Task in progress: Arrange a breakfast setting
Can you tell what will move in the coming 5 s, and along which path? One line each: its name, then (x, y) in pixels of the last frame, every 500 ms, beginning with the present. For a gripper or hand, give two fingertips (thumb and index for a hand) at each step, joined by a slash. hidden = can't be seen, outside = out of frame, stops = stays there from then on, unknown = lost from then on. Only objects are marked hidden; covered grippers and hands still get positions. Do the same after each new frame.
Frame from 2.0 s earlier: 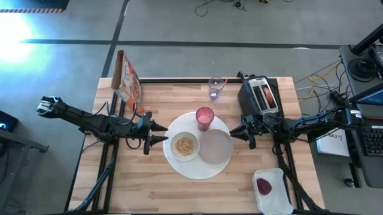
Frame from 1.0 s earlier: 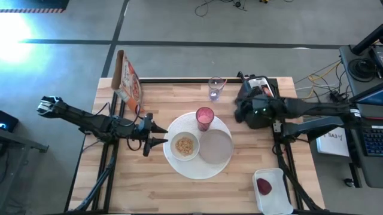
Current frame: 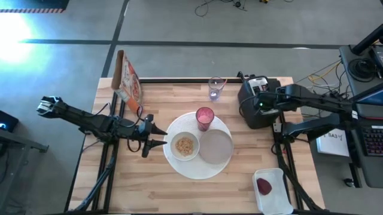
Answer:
brown bagel: (267, 97) (267, 97) (267, 97) (267, 97) (267, 97) (269, 98) (270, 99) (261, 94) (250, 88) (226, 126) (218, 146)
robot's right gripper: (264, 100)/(271, 99) (266, 95)/(272, 94) (264, 95)/(270, 94) (264, 95)/(270, 93) (265, 95)/(268, 94) (265, 97)/(268, 97) (269, 97)/(271, 97) (270, 85)/(272, 84) (251, 87)/(253, 86) (228, 127)/(229, 126) (220, 144)/(221, 143)

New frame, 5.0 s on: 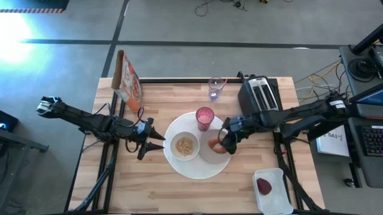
robot's left gripper: (165, 140)/(164, 147) (165, 140)/(164, 147) (165, 139)/(164, 146) (166, 139)/(165, 146) (165, 139)/(163, 146) (164, 132)/(164, 140) (165, 130)/(165, 138) stops
robot's right gripper: (220, 144)/(221, 143) (218, 148)/(219, 147) (219, 149)/(221, 146) (222, 140)/(224, 137) (219, 148)/(222, 145) (229, 172)/(234, 172) (253, 185)/(260, 184) (263, 192)/(269, 189) (263, 191)/(269, 187) (265, 185)/(270, 181) (265, 181)/(269, 179)

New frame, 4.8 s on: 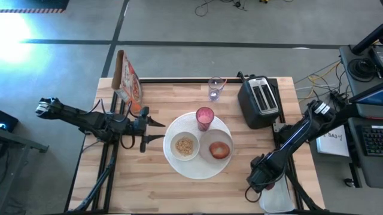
red apple: (267, 182) (267, 182) (267, 183) (270, 185) (274, 188) (276, 188) (277, 190) (276, 193) (273, 194) (272, 196) (274, 198)
robot's right gripper: (265, 182)/(270, 178) (266, 183)/(267, 181) (266, 186)/(273, 181) (264, 181)/(271, 175) (269, 186)/(276, 180) (273, 190)/(281, 184) (274, 190)/(281, 184) (273, 195)/(279, 189) (270, 193)/(277, 188) (267, 197)/(274, 192) (272, 200)/(279, 194)

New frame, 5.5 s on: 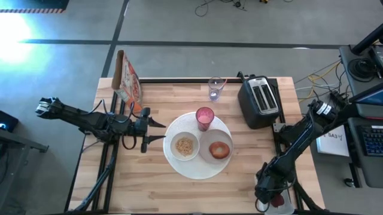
red apple: (276, 200) (264, 195) (259, 191) (240, 164) (212, 143) (193, 138) (186, 136) (187, 136) (183, 138) (180, 141) (179, 143)
white plastic container: (274, 195) (268, 193) (265, 192) stops
robot's left gripper: (166, 128)/(166, 136) (166, 128)/(166, 136) (166, 128)/(166, 136) (166, 128)/(166, 136) (166, 128)/(166, 136) (167, 135)/(165, 143) (167, 138)/(164, 146) (171, 132)/(168, 144) (173, 128)/(171, 141) (179, 132)/(177, 146) (181, 135)/(178, 149)
robot's right gripper: (275, 199)/(279, 196) (272, 202)/(275, 199) (263, 191)/(266, 189) (241, 168)/(242, 166) (218, 144)/(221, 141) (194, 138)/(196, 134) (190, 139)/(192, 134) (190, 139)/(192, 134) (187, 140)/(189, 135) (184, 142)/(185, 137) (183, 145)/(183, 139)

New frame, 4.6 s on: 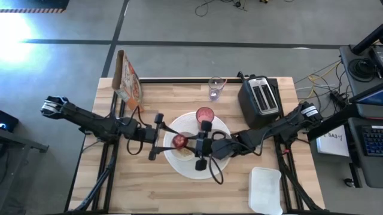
red apple: (180, 142) (179, 144) (179, 145) (179, 136) (178, 122) (178, 115) (180, 117) (184, 121) (190, 124) (188, 121) (187, 120)
human hand: outside outside outside outside outside outside (19, 122)/(26, 127) (32, 83)/(38, 89) (55, 17)/(59, 24) outside outside
robot's left gripper: (180, 133)/(177, 147) (180, 135)/(178, 148) (180, 139)/(178, 147) (179, 136)/(177, 144) (177, 119)/(178, 126) (175, 108)/(178, 113) (180, 113)/(182, 119) (180, 116)/(182, 122) (180, 120)/(183, 126) (180, 116)/(182, 123) (175, 110)/(178, 117)
robot's right gripper: (183, 144)/(184, 139) (183, 145)/(183, 139) (182, 147)/(183, 140) (186, 146)/(187, 136) (196, 134)/(200, 124) (199, 132)/(203, 123) (200, 132)/(204, 123) (201, 133)/(205, 124) (201, 133)/(205, 124) (203, 122)/(208, 114) (216, 92)/(223, 88)

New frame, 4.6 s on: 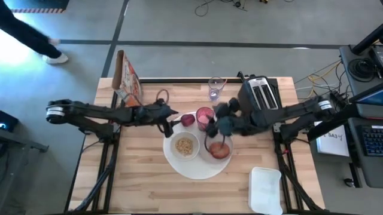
pink straw: (220, 88) hidden hidden hidden (220, 88) (219, 89) (218, 89) (214, 89) (212, 88) (210, 83) (206, 88)
robot's left gripper: (179, 114)/(181, 121) (175, 109)/(177, 117) (174, 110)/(177, 118) (174, 110)/(176, 118) (174, 110)/(176, 118) (174, 110)/(176, 118) (174, 110)/(176, 118) (174, 110)/(176, 118) (174, 109)/(176, 117) (174, 105)/(176, 114) (178, 100)/(180, 110)
robot's right gripper: (206, 115)/(212, 108) (217, 89)/(225, 86) (221, 84)/(228, 82) (223, 86)/(230, 85) (220, 83)/(227, 83) (221, 81)/(226, 81) (222, 79)/(223, 79) (223, 79)/(223, 79) (220, 73)/(220, 73) (220, 63)/(220, 63) (210, 70)/(210, 70)

